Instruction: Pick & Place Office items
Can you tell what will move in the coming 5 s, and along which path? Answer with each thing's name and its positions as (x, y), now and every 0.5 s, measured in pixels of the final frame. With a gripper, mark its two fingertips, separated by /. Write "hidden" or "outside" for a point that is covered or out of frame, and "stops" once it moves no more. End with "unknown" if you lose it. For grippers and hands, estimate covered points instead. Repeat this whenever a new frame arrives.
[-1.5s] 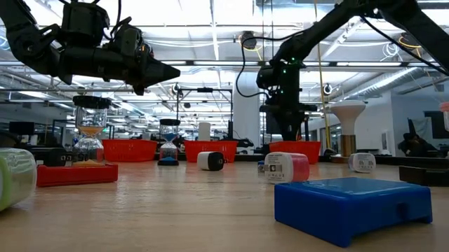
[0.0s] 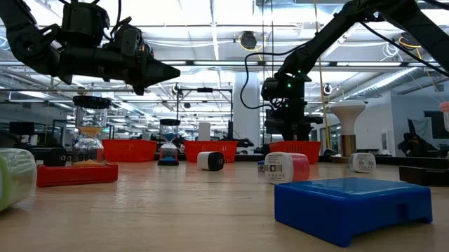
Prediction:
robot's left gripper: (181, 73)/(181, 73) (181, 73)/(181, 73) (181, 73)/(181, 73) (181, 73)/(181, 73) (181, 73)/(181, 73) (181, 73)/(181, 73) (181, 73)/(181, 73) (181, 73)/(181, 73) (181, 72)/(181, 71) (188, 66)/(188, 66) (181, 76)/(182, 75)
robot's right gripper: (291, 149)/(299, 147) (291, 147)/(301, 145) (288, 146)/(297, 144) (287, 141)/(296, 139) (298, 117)/(302, 116) (332, 134)/(332, 134) (320, 141)/(320, 140) (303, 112)/(303, 112) (283, 96)/(283, 96) (281, 91)/(281, 91) (280, 91)/(280, 91)

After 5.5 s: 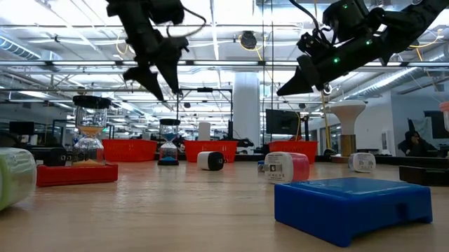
hourglass with blue sand: (168, 142) (168, 142) (173, 135) (193, 107) (196, 122) (199, 137) (199, 143) stops
robot's left gripper: (162, 103)/(176, 96) (160, 124)/(179, 119) (163, 131)/(174, 130) (191, 94)/(201, 91) (196, 130)/(205, 128) (195, 136)/(204, 135) (191, 127)/(206, 127) (201, 100)/(205, 99) (211, 81)/(211, 80) (215, 67)/(215, 67) (226, 92)/(226, 92)
robot's right gripper: (277, 92)/(277, 92) (277, 92)/(277, 92) (277, 92)/(277, 92) (276, 91)/(276, 91) (275, 89)/(275, 89) (275, 89)/(275, 89) (275, 89)/(275, 89) (274, 87)/(274, 87) (275, 88)/(275, 88) (270, 81)/(270, 81) (283, 91)/(283, 91)

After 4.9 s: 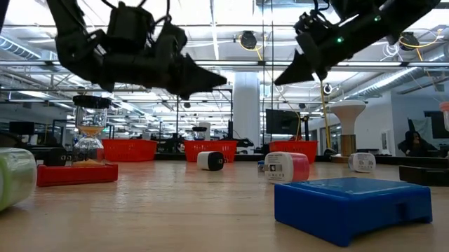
small blue plastic block: (272, 167) (272, 167) (272, 167) (272, 167) (267, 160) (261, 150) (253, 141) (241, 133) (230, 124) (228, 121) (208, 112)
robot's left gripper: (226, 83)/(226, 83) (225, 95)/(225, 94) (226, 90)/(226, 90) (225, 91)/(225, 91) (223, 99)/(223, 99) (217, 114)/(218, 114) (219, 118)/(220, 114) (234, 111)/(233, 116) (227, 117)/(226, 121) (224, 120)/(223, 124) (203, 113)/(204, 115)
robot's right gripper: (276, 84)/(276, 84) (299, 107)/(304, 108) (320, 123)/(341, 123) (286, 126)/(308, 135) (276, 164)/(296, 164) (281, 161)/(287, 159) (263, 142)/(262, 138) (248, 135)/(247, 131) (238, 127)/(238, 124) (236, 124)/(235, 122) (238, 108)/(240, 105)

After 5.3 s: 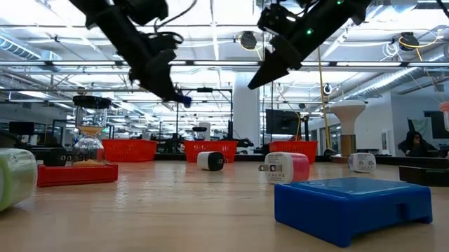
robot's left gripper: (168, 101)/(174, 101) (136, 124)/(146, 124) (133, 145)/(143, 145) (133, 155)/(146, 155) (133, 146)/(148, 146) (108, 128)/(114, 130) (111, 136)/(111, 136) (114, 139)/(114, 139) (112, 134)/(112, 135) (110, 143)/(110, 143) (119, 141)/(119, 141)
robot's right gripper: (251, 87)/(255, 85) (262, 94)/(263, 93) (263, 96)/(264, 95) (263, 95)/(264, 95) (262, 94)/(263, 94) stops

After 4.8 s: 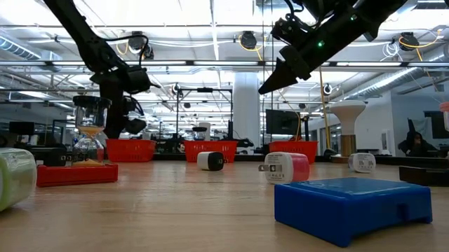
black and white charger: (210, 161) (210, 161) (210, 161) (210, 161) (210, 161) (210, 161) (210, 161) (210, 161) (220, 146) (227, 118) (228, 115)
robot's left gripper: (114, 143)/(115, 143) (125, 137)/(125, 137) (146, 101)/(146, 101) (160, 93)/(160, 92) (167, 82)/(168, 79) (200, 98)/(201, 92) (212, 144)/(207, 144) (211, 164)/(203, 167) (226, 147)/(225, 146) (228, 124)/(229, 121) (230, 117)/(231, 113)
robot's right gripper: (260, 91)/(261, 91) (261, 93)/(262, 93) (264, 99)/(265, 99) (259, 97)/(259, 97) (259, 97)/(259, 97) (259, 97)/(259, 97) (259, 98)/(259, 98) (260, 98)/(260, 98) (260, 99)/(260, 99) (250, 101)/(251, 104) (244, 98)/(244, 102)

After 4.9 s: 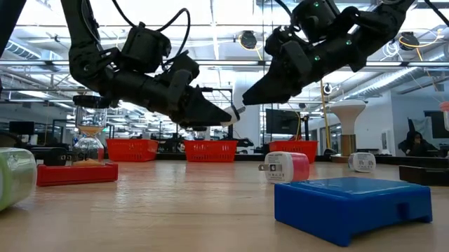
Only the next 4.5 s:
black and white charger: (228, 116) (230, 110) (236, 110) (259, 133) (290, 153) (298, 159) stops
robot's left gripper: (229, 121)/(230, 117) (231, 115)/(232, 111) (232, 112)/(233, 107) (207, 121)/(208, 116) (209, 96)/(209, 96) (210, 95)/(210, 95) (197, 105)/(197, 105) stops
robot's right gripper: (244, 98)/(244, 102) (242, 99)/(242, 103) (242, 99)/(242, 100) (266, 122)/(267, 122) (295, 148)/(295, 147) (294, 140)/(294, 138) (291, 126)/(292, 125) (274, 118)/(274, 118) (290, 126)/(286, 125) (309, 138)/(299, 137)

